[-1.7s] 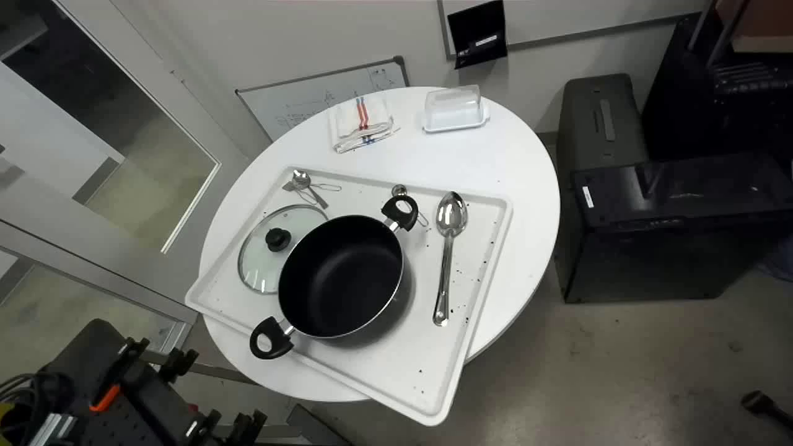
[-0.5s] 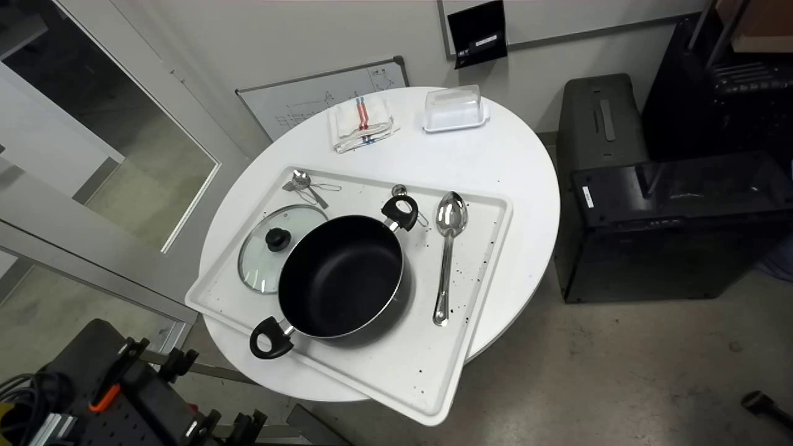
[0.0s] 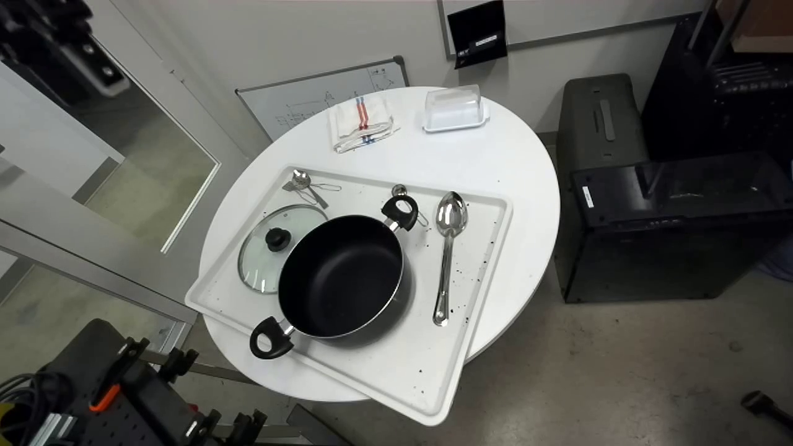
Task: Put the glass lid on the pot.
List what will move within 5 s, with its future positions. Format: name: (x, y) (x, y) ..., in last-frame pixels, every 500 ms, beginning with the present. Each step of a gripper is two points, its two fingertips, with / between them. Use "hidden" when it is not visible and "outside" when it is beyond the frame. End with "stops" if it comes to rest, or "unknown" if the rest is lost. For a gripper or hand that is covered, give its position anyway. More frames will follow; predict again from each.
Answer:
glass lid with black knob: (285, 249) (285, 249) (285, 249) (285, 249) (285, 249) (285, 249) (285, 249) (285, 249) (285, 249) (275, 244) (266, 240)
gripper: (122, 92)/(89, 103) (202, 172)/(161, 179) (246, 207)/(206, 216) (264, 225)/(227, 239) (273, 233)/(239, 249) (281, 238)/(248, 254) (288, 234)/(257, 250) (291, 232)/(259, 246) (288, 237)/(269, 244) (287, 237)/(270, 243) (275, 229)/(257, 235)

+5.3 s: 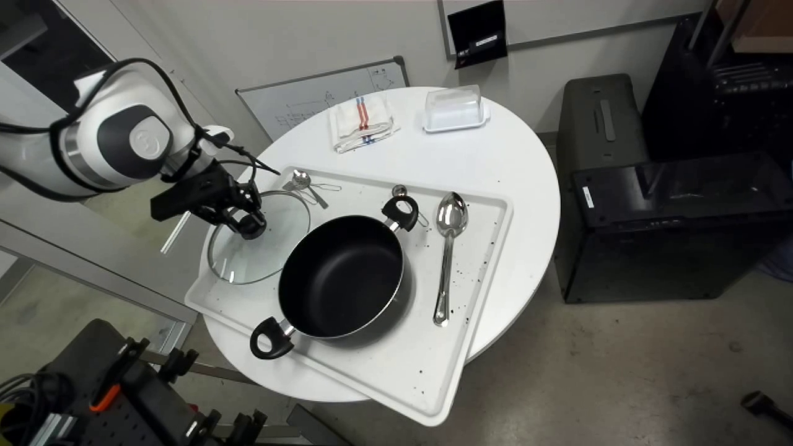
glass lid with black knob: (259, 237) (238, 231) (238, 234) (257, 245) (282, 258) (308, 270) (319, 273) (327, 275) (331, 275) stops
gripper: (263, 224)/(244, 231) (241, 214)/(222, 223) (236, 214)/(216, 223) (260, 228)/(238, 236) (294, 245)/(270, 252) (312, 254)/(287, 259) (321, 260)/(297, 265) (331, 262)/(307, 266) (338, 263)/(315, 266) stops

